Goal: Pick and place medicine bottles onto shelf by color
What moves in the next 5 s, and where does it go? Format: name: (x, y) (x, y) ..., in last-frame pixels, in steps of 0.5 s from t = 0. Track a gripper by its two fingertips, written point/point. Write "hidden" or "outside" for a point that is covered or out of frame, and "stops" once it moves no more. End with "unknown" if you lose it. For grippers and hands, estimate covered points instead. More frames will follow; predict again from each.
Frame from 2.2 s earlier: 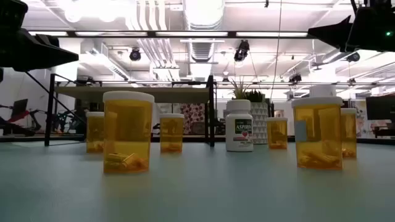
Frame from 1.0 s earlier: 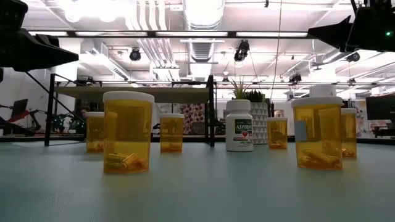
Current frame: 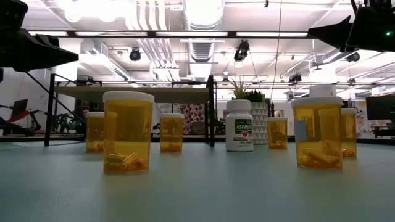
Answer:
robot's left gripper: (74, 57)/(74, 57) (74, 57)/(74, 58) (74, 57)/(74, 58) (74, 57)/(74, 58) (74, 57)/(74, 58) (74, 57)/(74, 57) (76, 12)/(76, 12) (75, 4)/(75, 4) outside outside outside
robot's right gripper: (301, 44)/(301, 44) (301, 44)/(301, 44) (301, 44)/(301, 44) (301, 45)/(301, 45) (301, 44)/(301, 44) (301, 44)/(301, 44) (301, 42)/(301, 42) (303, 34)/(303, 34) (304, 30)/(304, 30) (272, 6)/(272, 6) outside

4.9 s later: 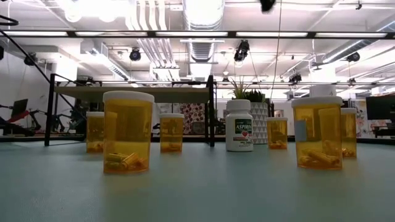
amber pill bottle with white cap: (172, 133) (172, 133) (172, 133) (172, 133) (172, 133) (172, 131) (173, 118) (171, 91) (171, 64) (178, 73) (178, 76)
robot's right gripper: outside (181, 10)/(181, 10) (175, 39)/(175, 41) (177, 63)/(174, 71) (176, 113)/(175, 112) (170, 118)/(170, 118) (171, 117)/(172, 118) (164, 47)/(168, 54) (172, 58)/(178, 62) (173, 64)/(181, 67) (178, 28)/(184, 33)

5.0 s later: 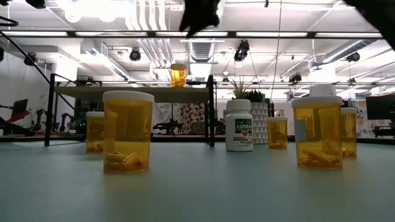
amber pill bottle with white cap: (178, 76) (178, 76) (178, 76) (178, 76) (178, 76) (178, 76) (176, 76) (172, 77) (158, 78) (131, 77) (109, 76)
robot's left gripper: outside outside outside outside outside (191, 47)/(191, 47) (183, 57)/(183, 57) (177, 62)/(177, 62) (159, 66)/(159, 66) (127, 62)/(127, 62) (114, 56)/(114, 56)
robot's right gripper: (178, 28)/(184, 33) (200, 13)/(199, 19) (253, 8)/(248, 16) (274, 5)/(267, 12) (282, 10)/(274, 15) (283, 15)/(275, 21) (283, 19)/(275, 25) stops

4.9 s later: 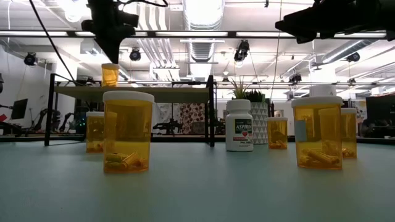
amber pill bottle with white cap: (110, 76) (106, 76) (102, 76) (93, 76) (85, 75) stops
robot's left gripper: (113, 59)/(113, 59) (124, 56)/(124, 56) (106, 61)/(106, 61) (94, 61)/(94, 61) (89, 59)/(89, 59) (125, 39)/(125, 39) (153, 19)/(153, 19) (169, 68)/(169, 68) (162, 67)/(162, 67) (142, 71)/(152, 59) (95, 88)/(109, 87)

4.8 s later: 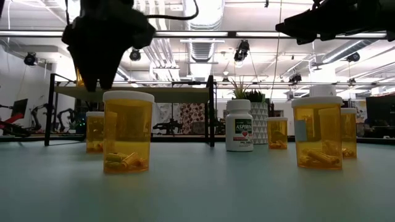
amber pill bottle with white cap: (98, 132) (98, 132) (100, 132) (102, 127) (126, 79) (170, 19) (157, 40) (132, 62) (114, 71) (104, 75) (101, 76)
robot's left gripper: (90, 84)/(104, 82) (93, 99)/(106, 103) (94, 113)/(107, 117) (97, 120)/(105, 123) (126, 67)/(134, 56) outside (152, 39)/(158, 35) (122, 60)/(129, 58) (102, 66)/(110, 66) (95, 70)/(103, 70) (92, 72)/(101, 72)
robot's right gripper: (284, 24)/(276, 28) (284, 26)/(276, 31) (284, 26)/(276, 31) (284, 27)/(276, 31) (284, 27)/(276, 32) (284, 26)/(276, 32) (284, 25)/(276, 31) (285, 30)/(277, 36) stops

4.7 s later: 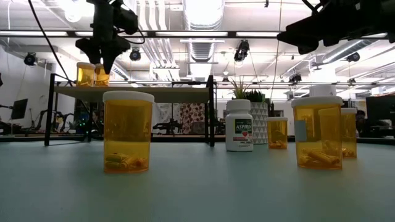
robot's left gripper: (94, 70)/(102, 70) (89, 75)/(98, 76) (89, 76)/(98, 76) (88, 71)/(98, 71) (93, 57)/(101, 55) (135, 27)/(138, 23) outside outside outside (169, 14)/(158, 9) outside
robot's right gripper: (286, 31)/(277, 38) (286, 32)/(277, 39) (286, 32)/(277, 39) (286, 32)/(277, 39) (286, 32)/(277, 39) (285, 29)/(276, 34) (284, 26)/(276, 31) (284, 24)/(276, 33) (273, 7)/(267, 17) outside/(232, 6) (238, 39)/(235, 48)

